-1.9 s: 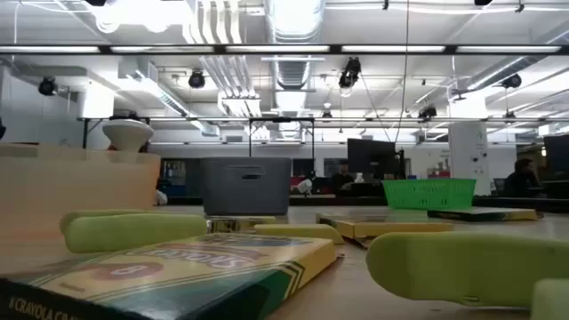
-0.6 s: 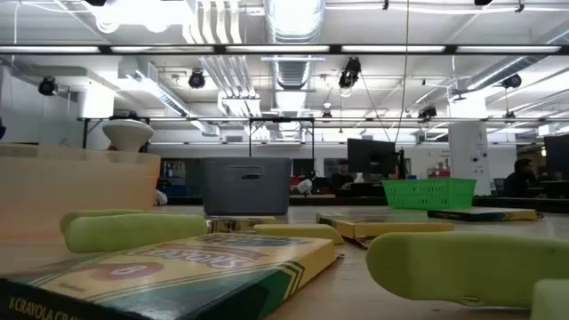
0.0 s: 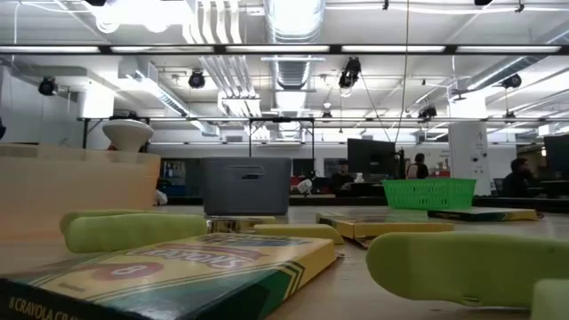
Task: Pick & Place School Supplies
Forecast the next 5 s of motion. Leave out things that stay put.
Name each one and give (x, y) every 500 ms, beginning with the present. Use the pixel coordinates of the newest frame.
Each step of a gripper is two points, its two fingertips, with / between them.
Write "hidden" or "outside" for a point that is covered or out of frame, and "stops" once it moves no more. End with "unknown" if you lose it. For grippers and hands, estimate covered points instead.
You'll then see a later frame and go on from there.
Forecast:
robot's right gripper: outside outside outside outside outside (470, 10)/(467, 13) (469, 42)/(467, 45) (463, 42)/(459, 50) (464, 51)/(453, 74) (470, 87)/(448, 105) (485, 124)/(454, 133)

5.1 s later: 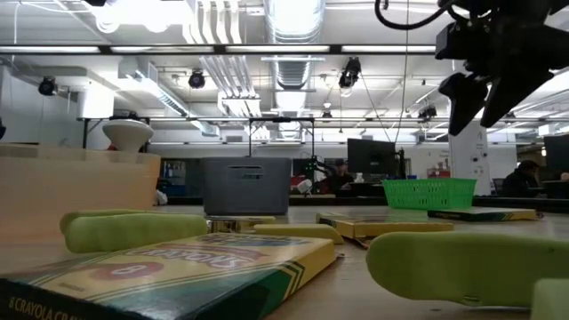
yellow and green crayon box: (484, 214) (484, 214) (484, 214) (484, 214) (484, 214) (484, 214) (482, 214) (480, 214) (478, 214) (473, 214) (470, 214)
robot's right gripper: (483, 128)/(453, 136) (477, 138)/(446, 145) (467, 109)/(436, 123) (463, 110)/(434, 122) (465, 138)/(437, 145) (475, 175)/(444, 176) (487, 202)/(453, 198) (495, 222)/(459, 214) (494, 223)/(454, 212) (485, 218)/(447, 209) (484, 217)/(446, 210)

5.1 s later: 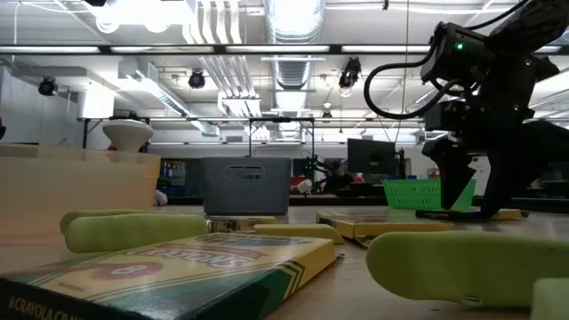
robot's right gripper: (484, 217)/(446, 210) (482, 213)/(447, 209) (480, 208)/(443, 205) (470, 199)/(440, 198) (482, 194)/(450, 200) (490, 181)/(452, 185) (493, 205)/(455, 201) (497, 211)/(458, 207) (501, 199)/(459, 199) (507, 215)/(464, 212) (513, 229)/(467, 222)

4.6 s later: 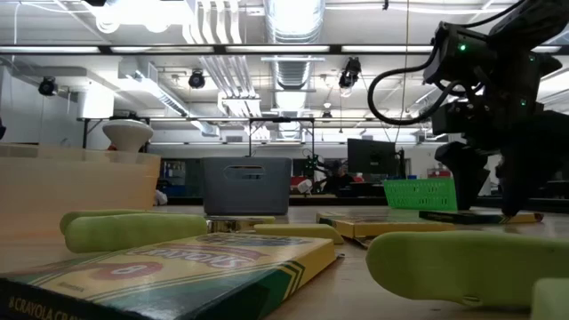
yellow and green crayon box: (478, 217) (478, 217) (477, 216) (471, 206) (455, 180) (413, 110) (384, 56) (383, 56) (382, 57) (378, 63) (378, 64)
robot's right gripper: (508, 219)/(464, 215) (513, 231)/(467, 224) (508, 229)/(467, 223) (501, 220)/(463, 216) (480, 187)/(446, 188) (420, 106)/(397, 119) (388, 55)/(373, 78) (387, 56)/(372, 79) (387, 55)/(372, 79) (380, 61)/(371, 84) (379, 62)/(371, 85)

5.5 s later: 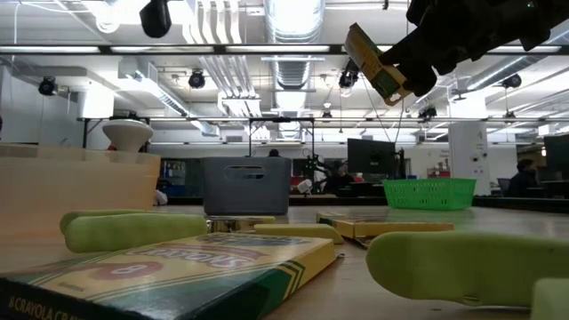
robot's left gripper: outside outside outside outside outside (230, 34)/(234, 20) (247, 61)/(261, 30) (267, 58)/(283, 25) stops
robot's right gripper: (379, 62)/(371, 85) (379, 62)/(371, 85) (379, 62)/(371, 85) (379, 62)/(371, 85) (379, 62)/(371, 85) (379, 62)/(371, 85) (379, 62)/(371, 85) (379, 62)/(371, 85) (380, 66)/(370, 82) (384, 80)/(366, 71) (382, 61)/(372, 80)

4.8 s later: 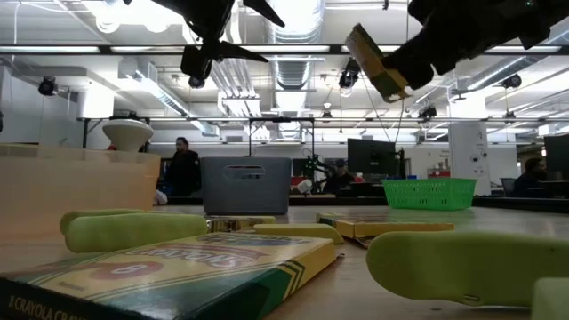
yellow and green crayon box: (376, 63) (375, 67) (343, 77) (314, 51) (298, 41) (296, 39) (296, 40) (290, 41) stops
robot's left gripper: (267, 60)/(283, 27) (266, 62)/(282, 29) (267, 61)/(282, 29) (268, 59)/(283, 26) (274, 62)/(289, 29) (281, 65)/(295, 31) (282, 61)/(294, 32) (286, 52)/(291, 40) stops
robot's right gripper: (381, 64)/(370, 81) (380, 68)/(373, 87) (348, 75)/(342, 89) (318, 53)/(317, 64) (305, 40)/(306, 53) stops

